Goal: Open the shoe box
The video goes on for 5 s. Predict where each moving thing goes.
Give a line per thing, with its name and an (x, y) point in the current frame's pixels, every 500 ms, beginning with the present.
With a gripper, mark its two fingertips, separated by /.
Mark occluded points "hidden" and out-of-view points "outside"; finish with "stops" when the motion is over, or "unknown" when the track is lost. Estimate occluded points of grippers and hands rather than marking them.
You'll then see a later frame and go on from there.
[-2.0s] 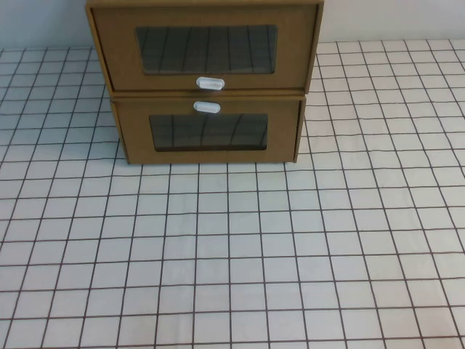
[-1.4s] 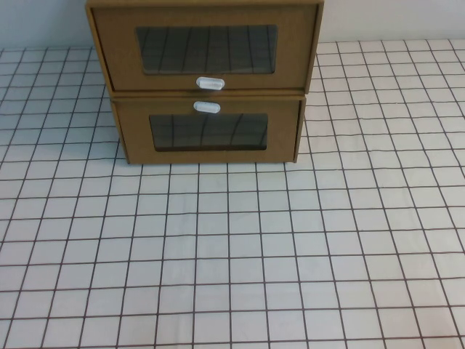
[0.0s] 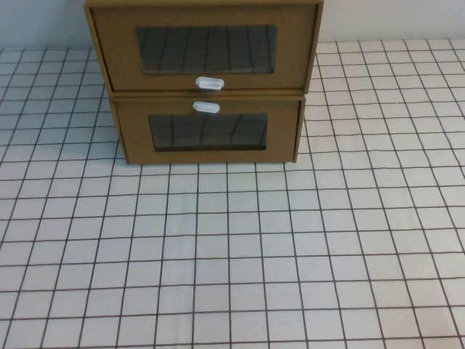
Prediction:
right gripper: outside outside outside outside outside outside outside (312, 174)/(308, 149) (231, 160)/(242, 130) (209, 126)/(221, 92) (209, 110)/(217, 84)

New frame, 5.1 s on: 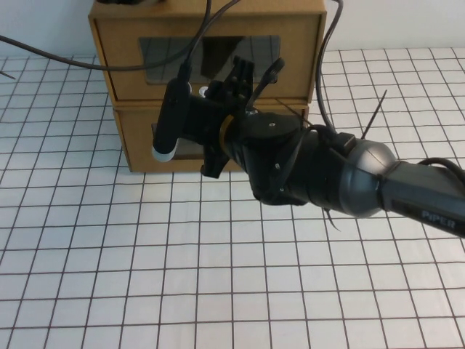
brown cardboard shoe box: (209, 51) (209, 50) (210, 52) (212, 61) (214, 70) (216, 84) (216, 102) (237, 97) (249, 96) (252, 100) (252, 101)
right gripper: (209, 108)/(216, 84) (209, 101)/(214, 85) (210, 100)/(213, 90) (213, 119)/(216, 110) (217, 139)/(219, 131) (219, 167)/(221, 159) (221, 201)/(224, 194) (241, 191)/(245, 184) (289, 177)/(296, 161) (353, 166)/(365, 136) outside

